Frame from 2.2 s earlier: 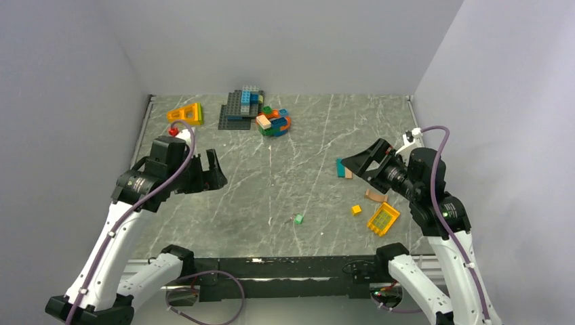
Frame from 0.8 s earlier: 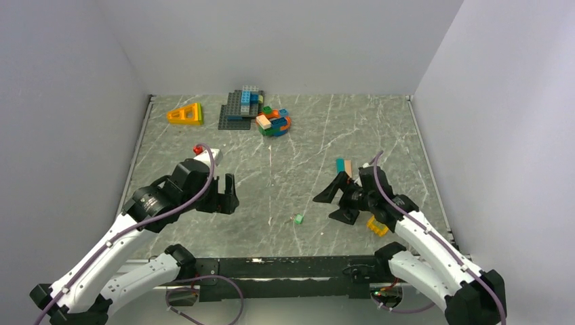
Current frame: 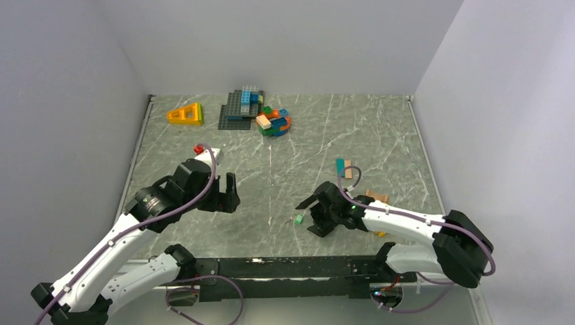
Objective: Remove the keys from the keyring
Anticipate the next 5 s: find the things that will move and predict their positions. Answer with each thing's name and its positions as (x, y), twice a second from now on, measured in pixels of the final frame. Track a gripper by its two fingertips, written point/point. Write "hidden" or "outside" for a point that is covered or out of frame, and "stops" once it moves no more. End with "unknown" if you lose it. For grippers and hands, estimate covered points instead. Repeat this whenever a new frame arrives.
keyring with keys and green tag: (296, 220) (296, 220) (296, 219) (296, 216) (293, 187) (270, 155) (255, 137) (257, 137) (259, 134) (261, 131) (262, 129)
robot's left gripper: (212, 197)/(238, 201) (209, 198)/(236, 203) (211, 197)/(237, 202) (213, 196)/(239, 201) (224, 181)/(249, 188) (233, 151)/(252, 170) (231, 142)/(244, 166) (236, 149)/(247, 175) (237, 143)/(245, 168) (253, 139)/(259, 162) (258, 128)/(265, 145)
robot's right gripper: (298, 208)/(309, 227) (292, 211)/(298, 222) (296, 216)/(297, 219) (300, 215)/(300, 216) (293, 187)/(293, 188) (269, 138)/(269, 138) (259, 140)/(259, 140) (264, 142)/(264, 142) (266, 137)/(266, 137) (270, 133)/(270, 134) (270, 132)/(270, 133)

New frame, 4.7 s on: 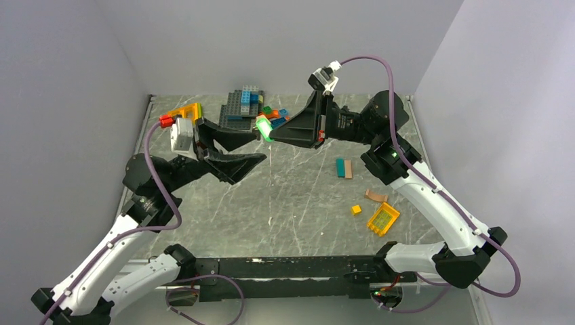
keyring with keys and green tag: (262, 129) (262, 128) (261, 129) (254, 138) (279, 174) (274, 176) (273, 174) (274, 175) (276, 178) (276, 176) (280, 153)
robot's left gripper: (258, 134)/(265, 153) (261, 127)/(267, 143) (267, 132)/(267, 132) (261, 146)/(261, 146) (272, 182)/(272, 182) (271, 187)/(271, 187) (272, 186)/(272, 186) (273, 186)/(273, 186) (273, 186)/(273, 186) (268, 171)/(277, 177) (256, 114)/(266, 128)
robot's right gripper: (270, 133)/(270, 133) (270, 132)/(270, 132) (270, 133)/(270, 133) (293, 120)/(288, 136) (291, 133)/(293, 139) (284, 163)/(285, 162) (278, 169)/(277, 166) (275, 169)/(275, 168) (274, 169)/(274, 169) (276, 166)/(276, 166) (284, 141)/(284, 141)

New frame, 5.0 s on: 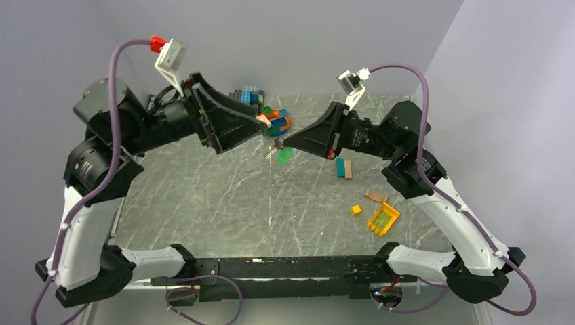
keyring with keys and green tag: (280, 151) (289, 129) (290, 121) (292, 120) (295, 119) stops
robot's left gripper: (258, 110)/(268, 124) (270, 112)/(279, 116) (273, 108)/(279, 112) (293, 111)/(295, 113) (294, 110)/(294, 110) (293, 110)/(293, 110) (293, 109)/(293, 109) (293, 108)/(293, 108) (293, 107)/(293, 107) (292, 106)/(294, 109) (298, 108)/(299, 109)
robot's right gripper: (285, 139)/(285, 139) (299, 117)/(299, 117) (297, 111)/(297, 111) (297, 111)/(297, 111) (297, 111)/(297, 110) (306, 114)/(306, 109) (304, 110)/(304, 107) (304, 111)/(304, 106) (300, 106)/(300, 105) stops

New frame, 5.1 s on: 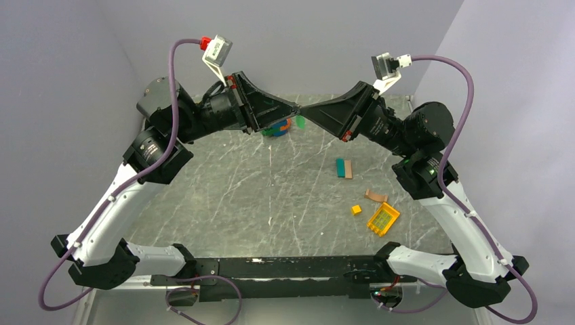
keyring with keys and green tag: (298, 118) (298, 119) (297, 120) (287, 127) (275, 137) (281, 137) (270, 142) (274, 144) (276, 147) (278, 138) (283, 123)
robot's left gripper: (299, 108)/(299, 108) (298, 108)/(298, 108) (298, 108)/(298, 108) (290, 117)/(290, 117) (275, 109)/(275, 109) (278, 129)/(278, 129) (268, 131)/(268, 131) (270, 135)/(270, 135) (274, 135)/(274, 135) (277, 135)/(277, 135) (283, 114)/(283, 114)
robot's right gripper: (300, 108)/(300, 108) (301, 109)/(301, 109) (302, 109)/(302, 109) (308, 117)/(310, 109) (316, 126)/(320, 121) (299, 123)/(307, 123) (290, 127)/(294, 126) (277, 136)/(278, 134) (277, 133)/(277, 133) (278, 136)/(278, 136) (284, 117)/(284, 117)

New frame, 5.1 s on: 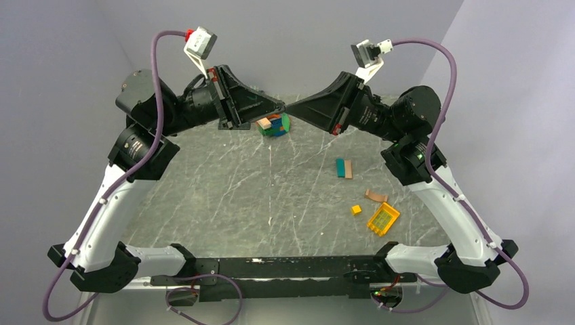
keyring with keys and green tag: (284, 118) (288, 102) (273, 100) (260, 138) (271, 162) (283, 163) (280, 167) (275, 168) (274, 159) (273, 137) (275, 124)
robot's left gripper: (284, 105)/(284, 105) (288, 83)/(288, 83) (276, 86)/(276, 86) (234, 134)/(234, 134) (283, 155)/(283, 155) (284, 155)/(284, 155) (283, 156)/(283, 156) (283, 156)/(283, 156) (283, 152)/(283, 152) (288, 122)/(288, 122) (288, 105)/(288, 105)
robot's right gripper: (285, 108)/(285, 108) (290, 86)/(290, 86) (283, 93)/(282, 91) (304, 130)/(308, 123) (299, 154)/(298, 147) (293, 157)/(291, 152) (284, 162)/(283, 159) (281, 162)/(281, 162) (279, 158)/(279, 158) (281, 130)/(281, 130) (283, 114)/(282, 114)

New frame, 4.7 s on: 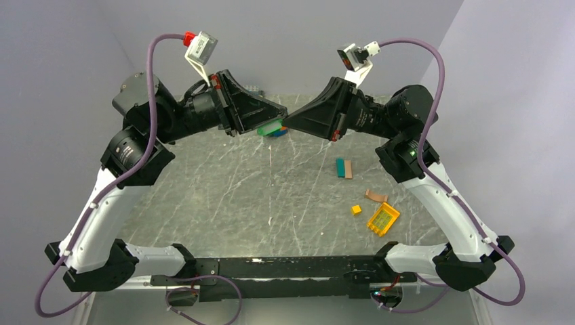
keyring with keys and green tag: (273, 124) (276, 125) (284, 141) (282, 162) (282, 162) (281, 155) (280, 156) (280, 158) (285, 159) (278, 158) (274, 149)
robot's left gripper: (288, 112)/(288, 112) (292, 106)/(292, 106) (283, 132)/(283, 132) (281, 148)/(281, 148) (281, 150)/(281, 150) (283, 148)/(283, 148) (282, 146)/(282, 146) (284, 146)/(284, 146) (284, 146)/(284, 146) (283, 145)/(283, 145) (281, 140)/(281, 140)
robot's right gripper: (281, 120)/(281, 120) (286, 114)/(280, 107) (304, 133)/(304, 117) (297, 145)/(298, 138) (288, 157)/(289, 153) (283, 157)/(283, 154) (281, 156)/(282, 151) (278, 152)/(279, 148) (280, 153)/(281, 150) (283, 151)/(283, 151) (282, 147)/(282, 147)

